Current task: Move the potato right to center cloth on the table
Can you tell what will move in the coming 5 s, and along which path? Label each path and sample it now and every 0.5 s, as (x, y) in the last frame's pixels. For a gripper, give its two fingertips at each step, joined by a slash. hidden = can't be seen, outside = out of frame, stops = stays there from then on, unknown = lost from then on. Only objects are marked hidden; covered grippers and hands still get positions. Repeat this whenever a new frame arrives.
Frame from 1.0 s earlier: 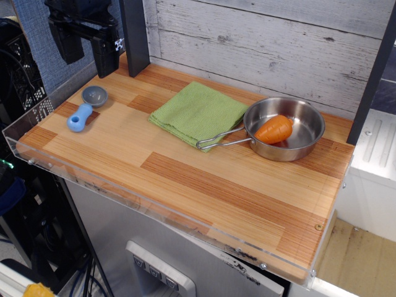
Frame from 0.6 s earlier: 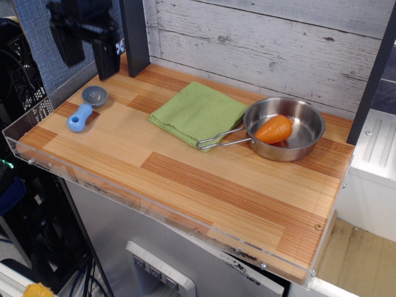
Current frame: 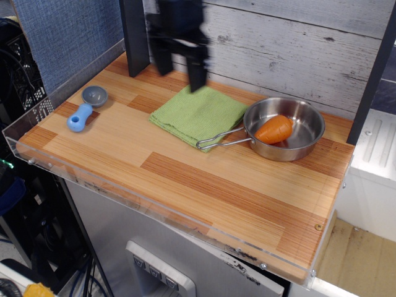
orange toy carrot: (274, 130) (274, 130) (274, 130) (273, 129) (269, 126) (237, 114) (186, 97) (147, 85) (160, 99) (179, 105) (172, 103)
steel pan with wire handle: (281, 129) (281, 129) (281, 129) (280, 128) (276, 125) (270, 128) (263, 134) (257, 139) stops
black robot gripper: (165, 74)/(196, 90) (238, 111)/(264, 137) (253, 115)/(276, 142) (255, 113)/(277, 138) (257, 123)/(275, 140) (227, 117)/(246, 131) (175, 101)/(198, 113) (137, 92)/(162, 102) (150, 105)/(174, 116) (169, 112)/(192, 123) (161, 110)/(185, 121)

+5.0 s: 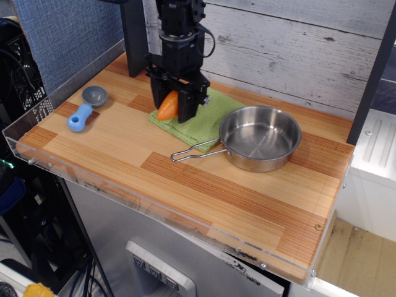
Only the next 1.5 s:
orange toy carrot: (172, 103) (180, 113) stops
black robot gripper: (161, 110)/(185, 121) (156, 98)/(188, 115) (129, 64)/(166, 81) (106, 64)/(146, 79)

